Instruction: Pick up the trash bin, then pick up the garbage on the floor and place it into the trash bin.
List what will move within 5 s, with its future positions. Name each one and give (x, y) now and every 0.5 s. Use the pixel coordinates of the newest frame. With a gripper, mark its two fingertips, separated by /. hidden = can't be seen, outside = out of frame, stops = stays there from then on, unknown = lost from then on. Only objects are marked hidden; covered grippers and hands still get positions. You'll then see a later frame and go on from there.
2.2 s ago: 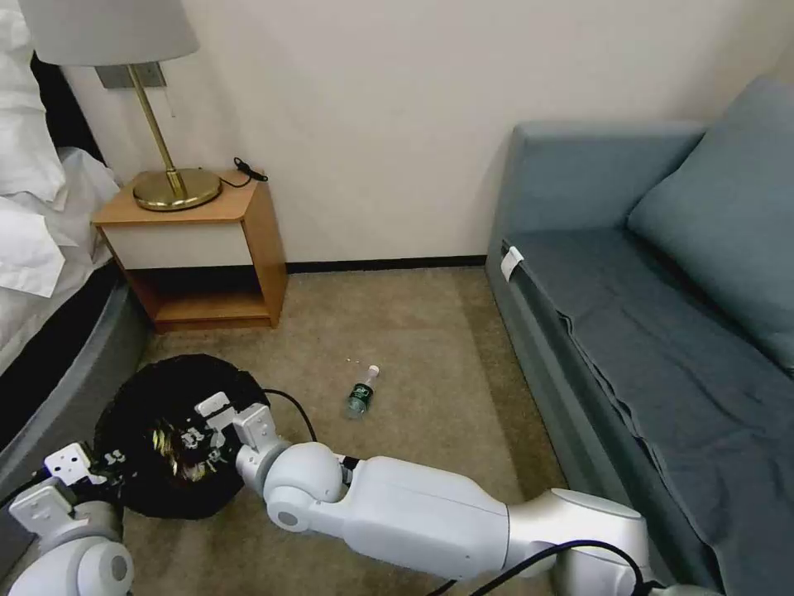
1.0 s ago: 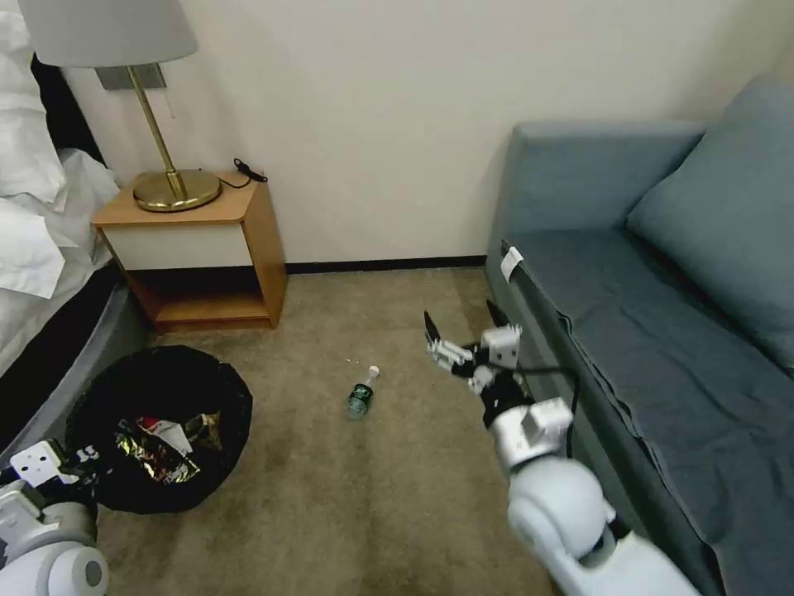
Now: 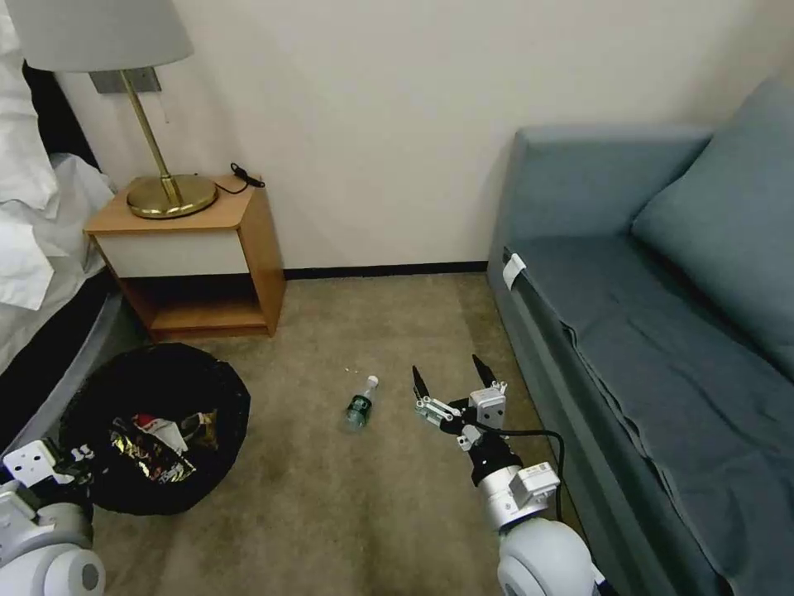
plastic bottle with green label: (360, 406) (359, 423) (359, 433) (359, 433) (357, 433) (350, 431) stops
robot's right gripper: (473, 360)/(417, 372) (461, 348)/(406, 362) (393, 319)/(349, 334) (360, 347)/(339, 383) (367, 378)/(378, 415) (355, 407)/(369, 444) (355, 404)/(368, 441) (362, 397)/(373, 434) (363, 401)/(372, 439) (356, 404)/(364, 442) (349, 411)/(357, 449)

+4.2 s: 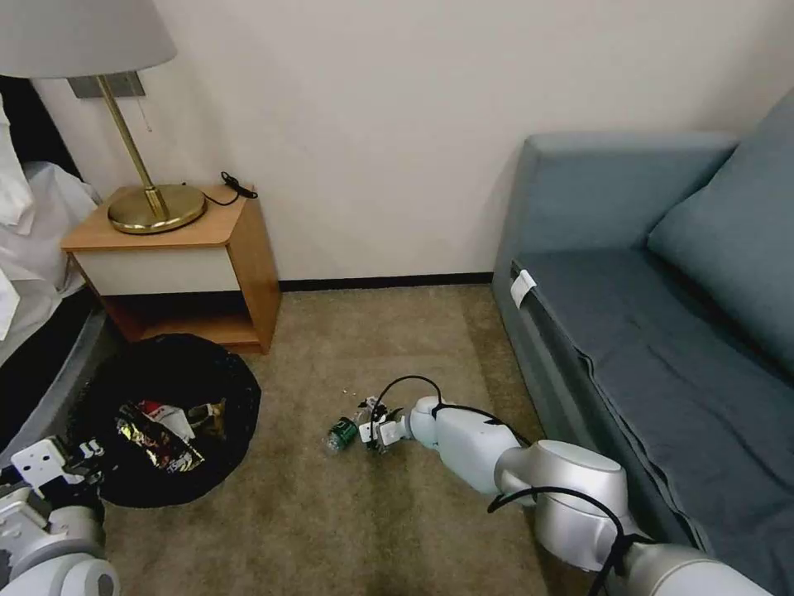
trash bin with black liner: (164, 420) (165, 419) (167, 419) (169, 418) (168, 419) (168, 420) (171, 423) (185, 428) (206, 435) (207, 430) (216, 428)
plastic bottle with green label: (346, 430) (347, 431) (347, 432) (347, 433) (348, 438) (346, 440) (331, 431) (291, 389) (233, 327) (182, 415) (198, 415)
robot's left gripper: (85, 432)/(87, 432) (88, 430)/(90, 429) (90, 429)/(92, 428) (90, 429)/(92, 428) (90, 430)/(91, 429) (90, 430)/(92, 429) (93, 432)/(94, 431) (115, 442)/(116, 441) (133, 441)/(135, 440) (139, 438)/(140, 437) (148, 436)/(149, 436)
robot's right gripper: (363, 405)/(372, 443) (350, 406)/(357, 445) (350, 410)/(357, 449) (350, 419)/(355, 442) (350, 423)/(355, 450) (353, 437)/(355, 448) (318, 431)/(319, 438) (346, 364)/(345, 371) (253, 322)/(248, 330) (198, 420)/(191, 429) (220, 412)/(202, 437)

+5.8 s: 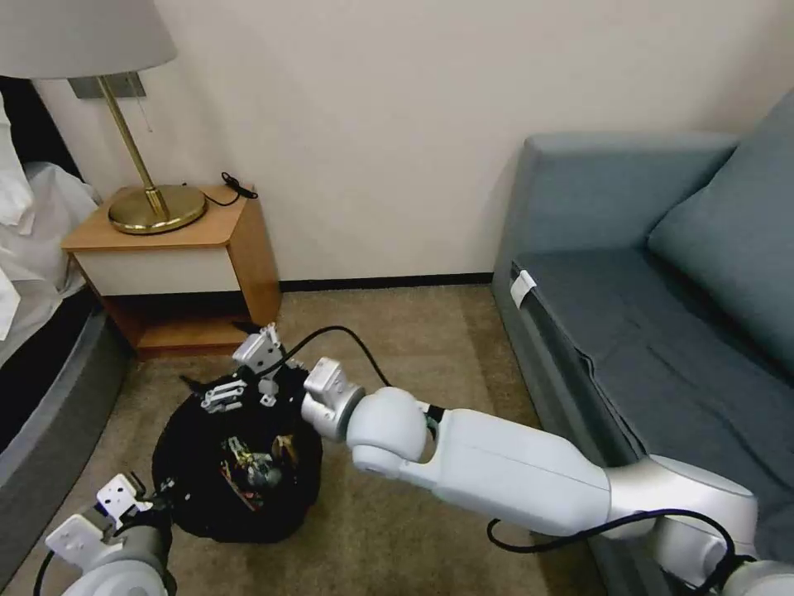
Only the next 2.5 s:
trash bin with black liner: (237, 457) (241, 486) stops
plastic bottle with green label: (253, 464) (258, 495) stops
robot's left gripper: (174, 478)/(175, 477) (182, 513)/(183, 511) (152, 508)/(174, 489) (139, 422)/(201, 413) (164, 392)/(228, 392) (149, 397)/(215, 395)
robot's right gripper: (238, 326)/(188, 379) (283, 325)/(236, 370) (310, 323)/(265, 365) (399, 277)/(347, 303) (540, 293)/(478, 295) (566, 330)/(499, 329)

